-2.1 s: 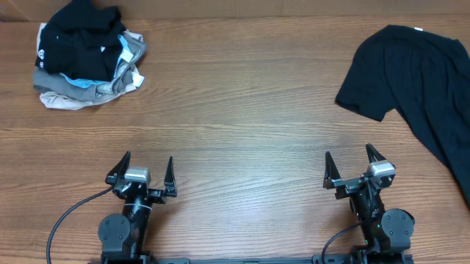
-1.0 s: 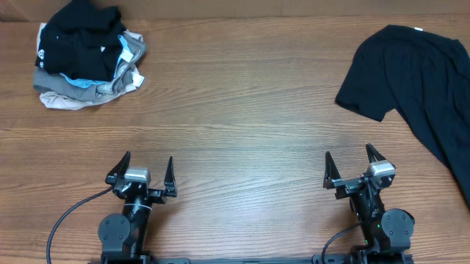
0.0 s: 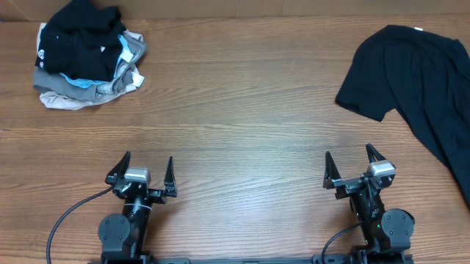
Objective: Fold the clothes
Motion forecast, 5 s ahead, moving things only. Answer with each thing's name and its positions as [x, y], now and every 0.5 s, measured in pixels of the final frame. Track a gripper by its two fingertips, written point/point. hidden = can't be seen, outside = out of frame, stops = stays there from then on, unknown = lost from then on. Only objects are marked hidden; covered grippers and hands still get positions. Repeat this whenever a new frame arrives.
robot's left gripper: [131, 153]/[170, 157] [131, 153]/[170, 157] [131, 153]/[170, 157] [130, 153]/[170, 157] [131, 154]/[170, 157] [128, 144]/[169, 148] [143, 105]/[180, 111] [183, 75]/[218, 94] [212, 69]/[242, 97] [212, 73]/[243, 95] [207, 72]/[239, 92]
robot's right gripper: [328, 153]/[366, 145] [328, 153]/[366, 145] [328, 153]/[367, 145] [328, 152]/[367, 145] [331, 150]/[370, 142] [338, 149]/[380, 141] [343, 146]/[387, 138] [335, 116]/[374, 116] [328, 80]/[361, 86] [340, 88]/[368, 98] [340, 94]/[363, 103]

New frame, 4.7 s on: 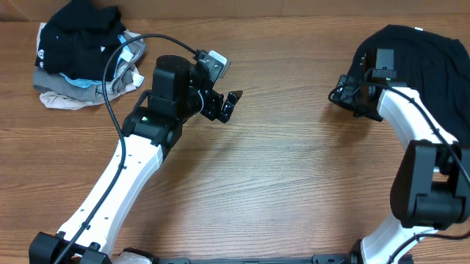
black t-shirt: [426, 92] [426, 92] [419, 94] [355, 102] [317, 107] [317, 107] [317, 107] [318, 107] [321, 107] [339, 106] [345, 105]
robot's left gripper: [209, 73]/[240, 93] [205, 72]/[237, 90] [188, 68]/[218, 78] [153, 65]/[186, 68] [134, 73]/[172, 72] [170, 72]/[204, 87] [210, 86]/[238, 110] [209, 88]/[237, 111] stops
robot's right gripper: [339, 92]/[366, 102] [340, 99]/[359, 107] [335, 105]/[335, 105] [247, 110]/[248, 110] [227, 118]/[251, 118] [330, 96]/[366, 104] [355, 114]/[378, 122] [351, 134]/[359, 137] [372, 118]/[372, 118] [421, 81]/[421, 81] [418, 61]/[450, 84]

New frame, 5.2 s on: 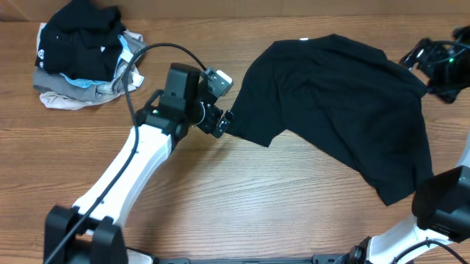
black t-shirt: [346, 105] [346, 105] [346, 105] [346, 105] [346, 105] [328, 106] [298, 106] [290, 106] [291, 103] [291, 96] [292, 92]
robot's left gripper: [202, 94]/[230, 116] [203, 118]/[228, 131] [214, 120]/[238, 131] [216, 122]/[239, 133] [230, 124]/[243, 132] [209, 121]/[209, 121] [174, 85]/[174, 85] [174, 84]/[174, 84] [169, 86]/[169, 86] [163, 90]/[163, 90] [163, 95]/[163, 95]
robot's right gripper: [398, 65]/[424, 88] [372, 91]/[397, 107] [372, 98]/[404, 117] [384, 97]/[417, 120] [385, 97]/[417, 119] [373, 100]/[404, 122] [334, 142]/[361, 158] [322, 178]/[333, 184] [356, 166]/[356, 166] [396, 118]/[396, 118] [419, 80]/[424, 84]

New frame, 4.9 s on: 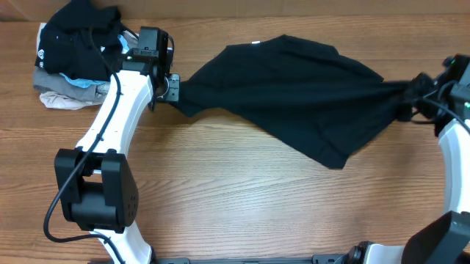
black t-shirt: [292, 91] [291, 94] [291, 94] [291, 94] [291, 94] [293, 84] [296, 72] [295, 66] [291, 63] [295, 23] [291, 30]
robot's left gripper: [163, 94]/[163, 94] [162, 96]/[163, 96] [163, 94]/[163, 94] [163, 93]/[163, 93] [163, 93]/[163, 93] [161, 94]/[162, 94] [145, 22]/[145, 22] outside outside outside outside
robot's right gripper: [416, 88]/[416, 88] [392, 95]/[422, 120] [336, 134]/[361, 148] [331, 161]/[346, 170] [326, 157]/[339, 167] [332, 171]/[332, 171] [431, 88]/[431, 88] outside [469, 17]/[469, 17] outside [442, 7]/[442, 8]

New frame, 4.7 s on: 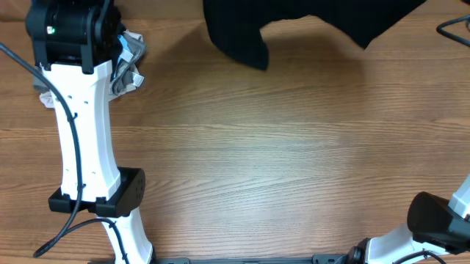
black t-shirt: [297, 4] [286, 48] [276, 82] [273, 101] [275, 118] [276, 121] [277, 116] stops
robot's left gripper: outside [128, 14]/[128, 14] [144, 48]/[144, 48] [149, 105]/[149, 105] [169, 146]/[169, 146] [182, 141]/[185, 141] [189, 111]/[191, 110] [187, 103]/[188, 103] [189, 109]/[192, 108] [173, 106]/[202, 108] [165, 34]/[205, 39]
robot's right gripper: outside [425, 43]/[425, 43] [420, 75]/[420, 75] [401, 150]/[401, 150] [382, 181]/[382, 181] [380, 172]/[381, 172] [386, 163]/[386, 163] [379, 162]/[379, 162] [378, 159]/[379, 159] [368, 145]/[393, 170] [391, 97]/[426, 118]

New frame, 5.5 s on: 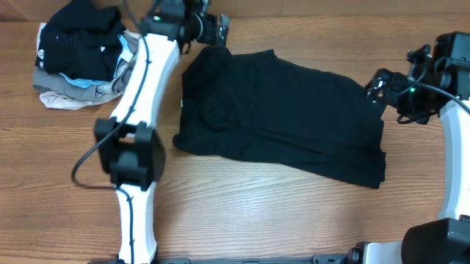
robot's left gripper: [196, 26]/[228, 31] [211, 48]/[234, 52] [217, 64]/[217, 64] [212, 55]/[212, 55] [211, 91]/[211, 91] [204, 110]/[209, 111] [212, 61]/[228, 65] [216, 76]/[235, 82] [225, 72]/[234, 75] [228, 72]/[228, 72] [206, 19]/[206, 19]
robot's right gripper: [362, 92]/[396, 107] [359, 93]/[392, 106] [360, 93]/[392, 106] [360, 93]/[392, 106] [360, 92]/[392, 105] [360, 92]/[392, 105] [359, 91]/[393, 104] [359, 91]/[393, 104] [359, 91]/[393, 104] [360, 89]/[393, 102] [362, 69]/[394, 80]

